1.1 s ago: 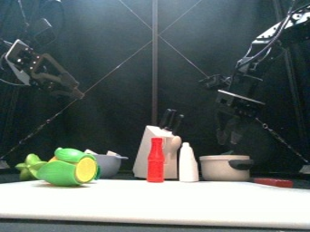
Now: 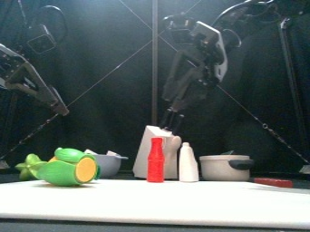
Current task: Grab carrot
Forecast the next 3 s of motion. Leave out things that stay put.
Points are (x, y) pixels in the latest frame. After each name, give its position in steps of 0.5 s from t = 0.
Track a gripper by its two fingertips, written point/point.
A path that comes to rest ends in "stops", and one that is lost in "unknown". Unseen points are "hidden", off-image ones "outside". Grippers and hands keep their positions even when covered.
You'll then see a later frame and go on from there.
toy corn cob with green husk: (67, 168) (67, 168) (67, 168) (66, 167) (61, 166) (50, 167) (37, 167)
robot's right gripper: (173, 88)/(180, 102) (123, 105)/(135, 115) (96, 124)/(114, 130) (85, 140)/(104, 143) (80, 154)/(101, 155) (82, 157)/(99, 157) (83, 153)/(99, 154)

